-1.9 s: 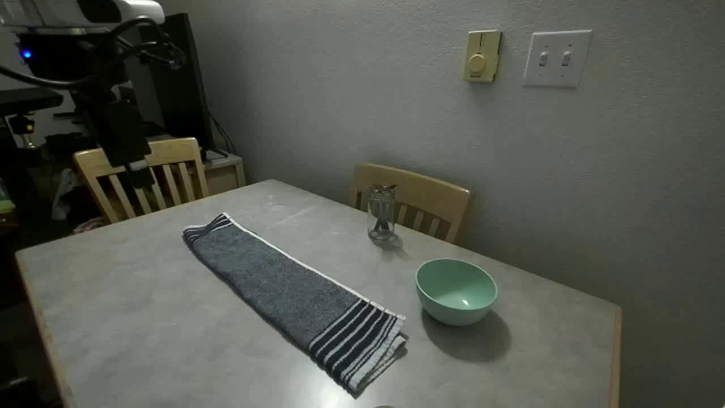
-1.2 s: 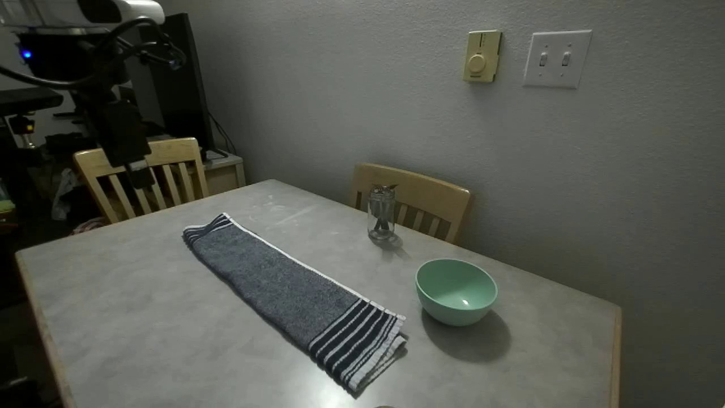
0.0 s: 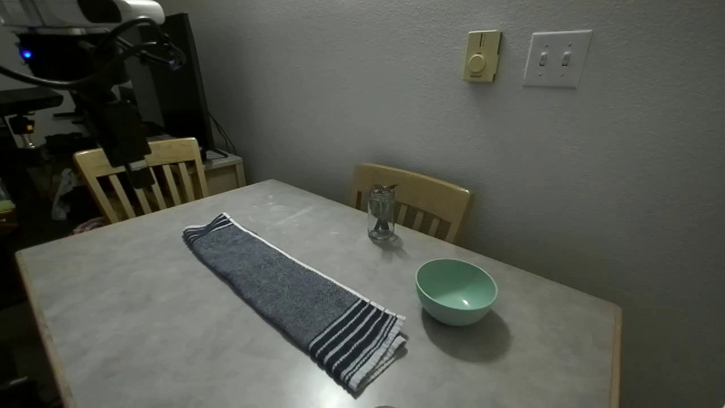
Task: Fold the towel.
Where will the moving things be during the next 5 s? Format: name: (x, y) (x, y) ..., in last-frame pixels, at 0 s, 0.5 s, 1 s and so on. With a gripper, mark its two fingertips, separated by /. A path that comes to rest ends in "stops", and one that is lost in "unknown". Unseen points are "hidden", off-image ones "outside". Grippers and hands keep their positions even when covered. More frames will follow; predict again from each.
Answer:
gripper: (148, 182)/(123, 164) (159, 211)/(132, 187) (194, 278)/(153, 244) (222, 272)/(184, 239) (265, 298)/(228, 262) (284, 309)/(247, 273) (336, 341)/(298, 301) (348, 355)/(308, 314) (381, 361)/(338, 327) (404, 367)/(360, 334) (409, 371)/(368, 335)

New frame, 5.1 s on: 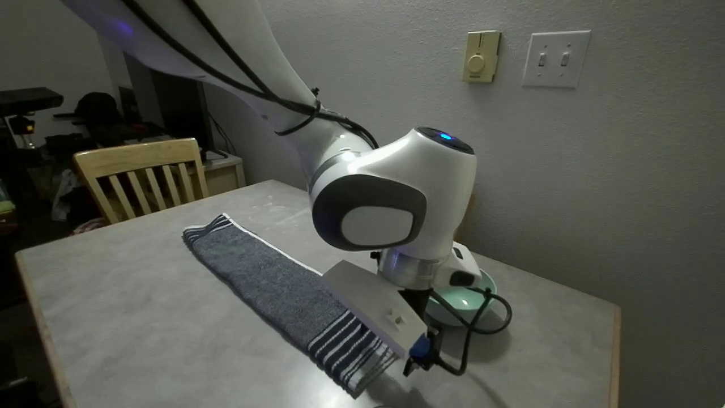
gray striped towel: (294, 296) (294, 296) (294, 296) (294, 296) (292, 296) (294, 297) (294, 296) (290, 288) (288, 284) (280, 279) (275, 279)
gripper: (407, 370)/(366, 334) (396, 376)/(358, 337) (393, 376)/(358, 339) (388, 370)/(369, 350) (373, 360)/(370, 357) (369, 359)/(366, 356) (398, 341)/(394, 338) (391, 295)/(388, 292) (332, 258)/(328, 257) (296, 239)/(293, 238) (281, 236)/(278, 235)

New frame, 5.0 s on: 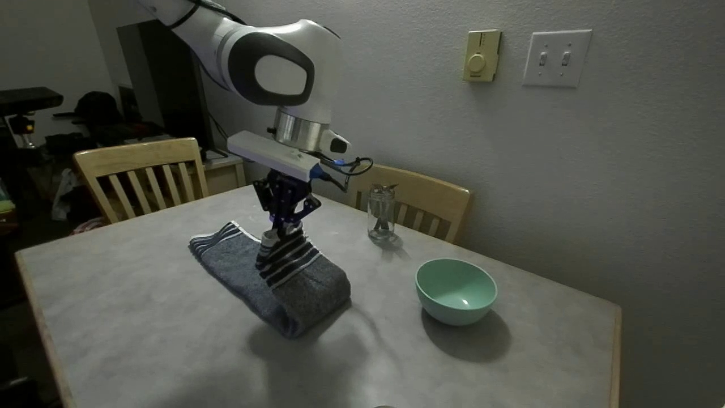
gray striped towel: (275, 279) (271, 273) (265, 261) (263, 257) (256, 252) (253, 250) (245, 249) (241, 254) stops
gripper: (281, 236)/(278, 235) (275, 228)/(273, 227) (270, 213)/(268, 212) (267, 204)/(264, 204) (251, 197)/(249, 197) (244, 203)/(242, 202) (230, 201)/(227, 200) (225, 224)/(223, 223) (224, 235)/(221, 234) (218, 221)/(213, 220) (218, 215)/(194, 207)

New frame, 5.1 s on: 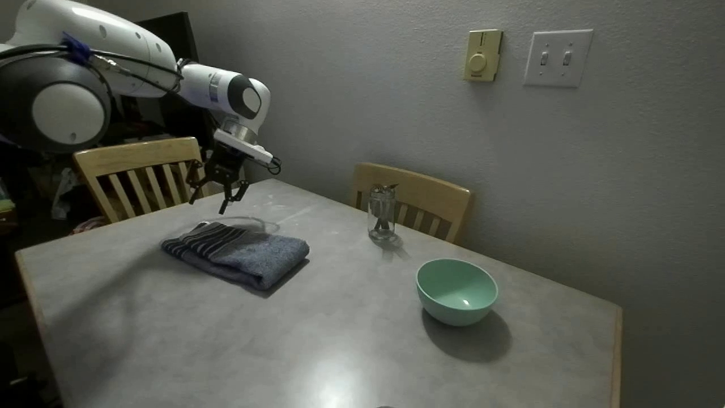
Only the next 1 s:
gripper: (220, 214)/(194, 205) (252, 196)/(215, 189) (253, 186)/(215, 181)

